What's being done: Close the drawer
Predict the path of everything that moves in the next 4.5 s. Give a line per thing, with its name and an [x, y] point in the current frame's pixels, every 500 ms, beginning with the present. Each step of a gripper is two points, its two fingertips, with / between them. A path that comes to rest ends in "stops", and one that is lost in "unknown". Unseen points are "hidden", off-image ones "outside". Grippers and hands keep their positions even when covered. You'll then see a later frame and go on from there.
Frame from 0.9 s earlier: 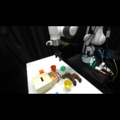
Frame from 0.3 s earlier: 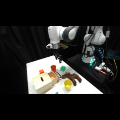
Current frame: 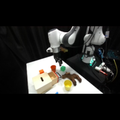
wooden drawer with red front: [53, 78] [53, 78] [53, 78] [52, 79] [52, 79] [52, 79] [48, 81] [46, 82] stops
black robot gripper: [56, 62]/[60, 66] [57, 66]/[61, 70] [57, 69]/[61, 73] [57, 71]/[61, 75] [56, 74]/[60, 78] [55, 76]/[58, 79] [51, 78]/[55, 81] [49, 79]/[53, 83] [49, 76]/[54, 80] [50, 71]/[56, 76]

